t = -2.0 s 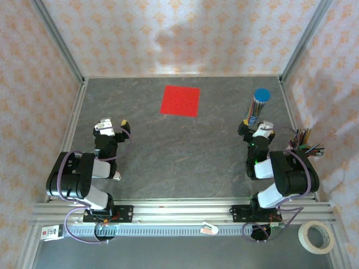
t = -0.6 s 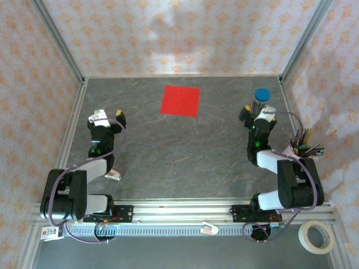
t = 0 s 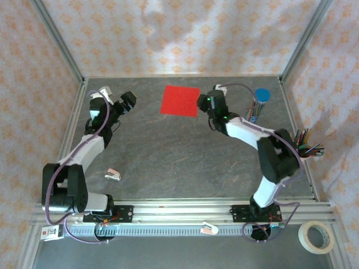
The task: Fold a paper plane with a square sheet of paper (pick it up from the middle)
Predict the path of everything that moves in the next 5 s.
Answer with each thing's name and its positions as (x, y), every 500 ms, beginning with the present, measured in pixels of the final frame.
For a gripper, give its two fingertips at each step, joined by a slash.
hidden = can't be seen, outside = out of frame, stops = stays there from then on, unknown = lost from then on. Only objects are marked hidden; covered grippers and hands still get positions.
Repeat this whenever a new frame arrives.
red square paper: (180, 101) (180, 101) (182, 117) (184, 134) (186, 143) (186, 143) (179, 142) (176, 141) stops
robot's left gripper: (118, 102)/(132, 94) (130, 105)/(142, 97) (136, 109)/(148, 100) (142, 114)/(155, 106) (144, 120)/(157, 111) (144, 122)/(156, 113) (149, 132)/(164, 125) (163, 128)/(181, 131) (170, 134)/(185, 140) stops
robot's right gripper: (202, 98)/(209, 100) (187, 104)/(189, 105) (185, 107)/(187, 108) (188, 141)/(191, 143) (186, 125)/(198, 128) (189, 130)/(201, 132) (187, 128)/(197, 137) (198, 116)/(213, 128) (211, 125)/(226, 136) stops

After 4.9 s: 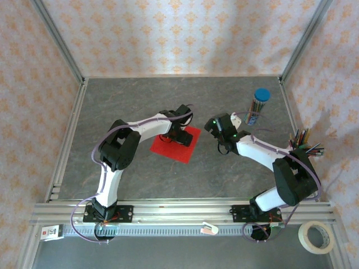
robot's left gripper: (171, 137)/(186, 143) (166, 133)/(183, 139) (166, 134)/(181, 140) (167, 134)/(181, 139) (166, 133)/(180, 139) (162, 138)/(179, 144) (164, 140)/(177, 144) (166, 139)/(172, 141) (172, 135)/(176, 134) (169, 139)/(173, 137) (166, 142)/(170, 140)
robot's right gripper: (211, 125)/(226, 136) (211, 126)/(226, 137) (211, 127)/(226, 138) (211, 128)/(226, 139) (211, 127)/(226, 138) (211, 128)/(226, 139) (211, 128)/(226, 139) (209, 127)/(223, 138) (201, 122)/(213, 133) (195, 133)/(201, 137) (182, 140)/(183, 141)

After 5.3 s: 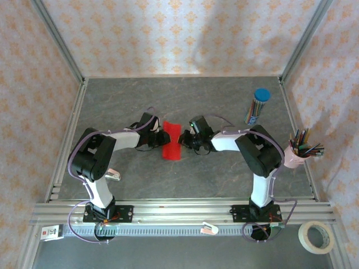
robot's left gripper: (166, 142)/(169, 141) (163, 141)/(169, 139) stops
robot's right gripper: (179, 142)/(179, 142) (177, 142)/(178, 142) (176, 141)/(178, 142) (178, 141)/(181, 142) (194, 133)/(197, 135) (193, 134)/(196, 136) (192, 133)/(194, 135) (188, 136)/(190, 138) (176, 140)/(177, 141) stops

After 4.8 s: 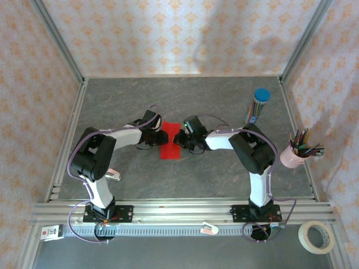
robot's left gripper: (160, 142)/(166, 142) (157, 133)/(165, 131) (171, 137)/(171, 137) (172, 138)/(172, 138) (168, 143)/(168, 143) (157, 143)/(157, 143) (167, 136)/(167, 136) (164, 139)/(164, 139) (163, 130)/(163, 130) (162, 131)/(162, 131) (159, 123)/(159, 122)

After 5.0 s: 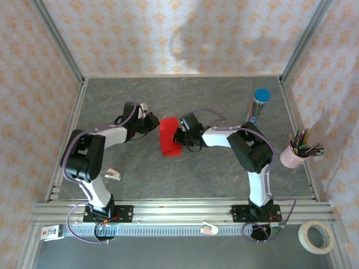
robot's left gripper: (160, 122)/(160, 122) (167, 125)/(167, 125) (156, 119)/(156, 119) (171, 124)/(171, 124) (169, 134)/(169, 134) (157, 128)/(157, 128) (169, 138)/(169, 138) (167, 139)/(167, 139) (163, 141)/(163, 141) (167, 139)/(167, 139) (166, 145)/(166, 145)

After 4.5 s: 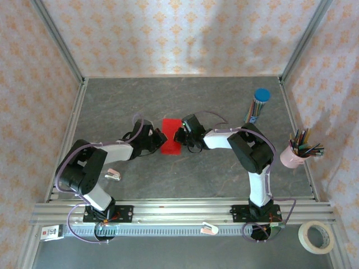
robot's left gripper: (166, 139)/(166, 139) (166, 145)/(166, 145) (164, 146)/(164, 146) (164, 146)/(164, 146) (164, 146)/(164, 146) (164, 146)/(164, 146) (165, 146)/(165, 146) (159, 145)/(159, 145) (160, 137)/(160, 137) (170, 137)/(171, 136) (171, 130)/(173, 128)
robot's right gripper: (178, 141)/(178, 141) (178, 141)/(178, 141) (178, 141)/(178, 141) (177, 139)/(178, 139) (181, 144)/(182, 144) (182, 137)/(183, 137) (176, 150)/(176, 150) (177, 149)/(177, 149) (180, 147)/(180, 147) (191, 135)/(193, 136) (198, 131)/(202, 133)

